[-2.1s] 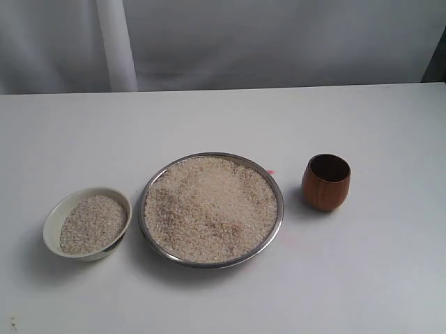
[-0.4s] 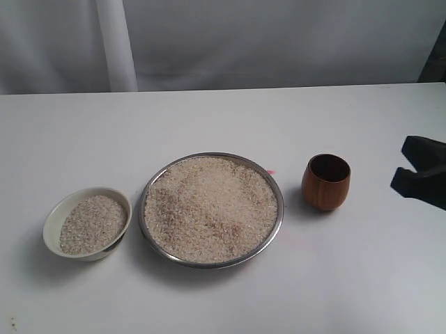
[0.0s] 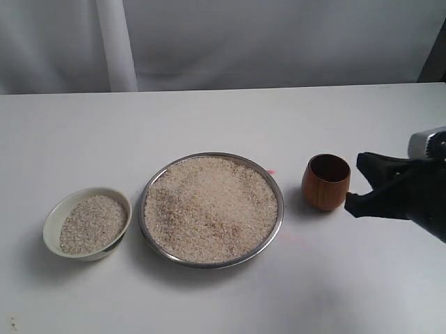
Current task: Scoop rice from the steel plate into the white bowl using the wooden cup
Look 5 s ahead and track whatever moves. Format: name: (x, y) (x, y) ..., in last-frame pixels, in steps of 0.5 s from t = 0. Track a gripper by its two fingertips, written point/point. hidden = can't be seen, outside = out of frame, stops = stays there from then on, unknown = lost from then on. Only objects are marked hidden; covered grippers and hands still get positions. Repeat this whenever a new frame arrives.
wooden cup: (326, 182) (326, 182) (326, 182) (326, 182) (326, 182) (326, 182) (324, 178) (323, 163) (327, 143) (321, 122) (288, 109)
robot's right gripper: (360, 160)/(360, 160) (335, 205)/(335, 205) (309, 215)/(362, 196) (304, 195)/(357, 176) (298, 193)/(349, 177) (290, 189)/(339, 174) (296, 185)/(333, 173) (294, 180)/(329, 169) (297, 155)/(334, 142) (305, 143)/(345, 115) (280, 120)/(294, 62)

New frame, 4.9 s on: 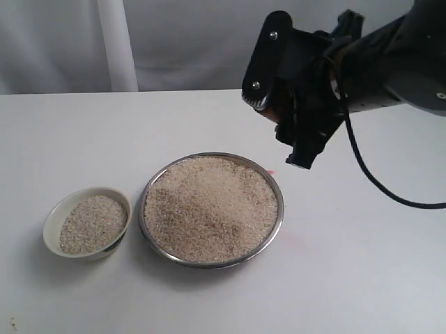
wooden cup: (286, 106) (300, 124) (240, 159) hidden hidden hidden hidden (202, 202) (203, 198) (200, 196) (198, 197)
robot's right gripper: (285, 127)/(303, 72) (325, 145)/(323, 91) (270, 163)/(249, 119) (270, 177)/(246, 139) (262, 180)/(238, 143) (257, 188)/(232, 152) (230, 201)/(209, 162) (220, 217)/(204, 174) (214, 224)/(209, 179) (201, 226)/(204, 182) (197, 225)/(203, 181)

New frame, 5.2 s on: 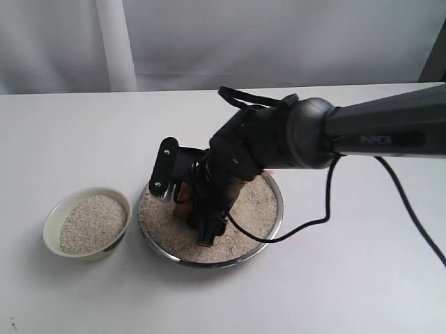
wooden cup: (197, 197) (169, 173) (141, 150) (113, 141) (91, 180) hidden (108, 169) (106, 166) (105, 166) (101, 167) (100, 168)
robot's right gripper: (202, 223)/(211, 179) (184, 190)/(211, 155) (178, 176)/(207, 140) (109, 163)/(121, 110) (115, 193)/(111, 143) (129, 190)/(109, 146) (125, 185)/(95, 145) (121, 174)/(85, 137) (128, 175)/(89, 143) (121, 173)/(78, 142) (118, 174)/(74, 143)

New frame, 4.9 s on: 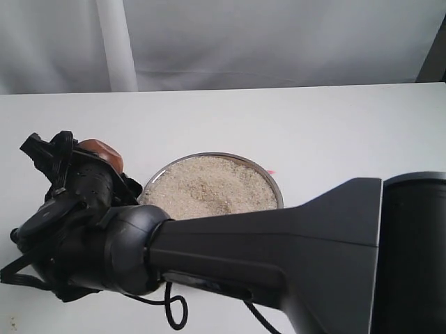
wooden cup: (98, 168) (121, 102) hidden (233, 153) (233, 158) (222, 169) hidden hidden hidden (193, 193) (196, 189)
robot's right gripper: (117, 173)/(72, 143) (105, 121)/(112, 64) (243, 108)/(255, 55) (246, 158)/(230, 118) (254, 170)/(232, 134) (243, 177)/(221, 142) (228, 194)/(207, 157) (213, 205)/(201, 163) (208, 213)/(201, 169) (203, 216)/(206, 173) (196, 217)/(206, 176)

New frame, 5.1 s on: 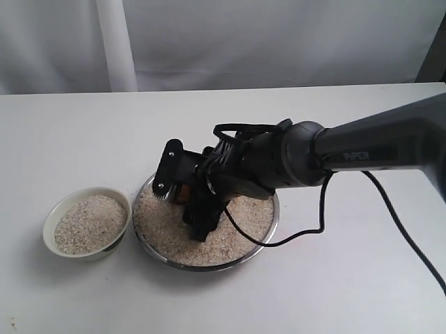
wooden cup: (197, 188) (196, 187) (194, 191) (184, 174) (166, 170) (143, 173) (120, 177) (114, 189) (115, 200) (118, 201) (119, 202)
robot's right gripper: (194, 217)/(206, 176) (190, 220)/(206, 180) (185, 217)/(207, 179) (171, 198)/(197, 160) (166, 190)/(193, 153) (145, 176)/(171, 133) (102, 191)/(121, 139) (110, 216)/(116, 165) (124, 213)/(119, 164) (134, 212)/(120, 164) (138, 212)/(119, 166)

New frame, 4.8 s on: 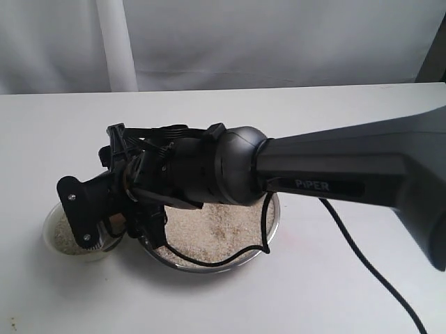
wooden cup: (119, 202) (120, 201) (111, 203) (96, 198) (96, 185) (116, 146) (204, 142) (208, 155) (213, 169) (208, 180) (196, 191)
robot's right gripper: (134, 213)/(117, 166) (139, 210)/(119, 166) (134, 203)/(109, 159) (129, 194)/(93, 156) (128, 187)/(88, 152) (121, 139)/(119, 80) (216, 169)/(209, 121) (224, 185)/(208, 144) (228, 179)/(212, 140) (228, 185)/(212, 147) (209, 198)/(190, 159)

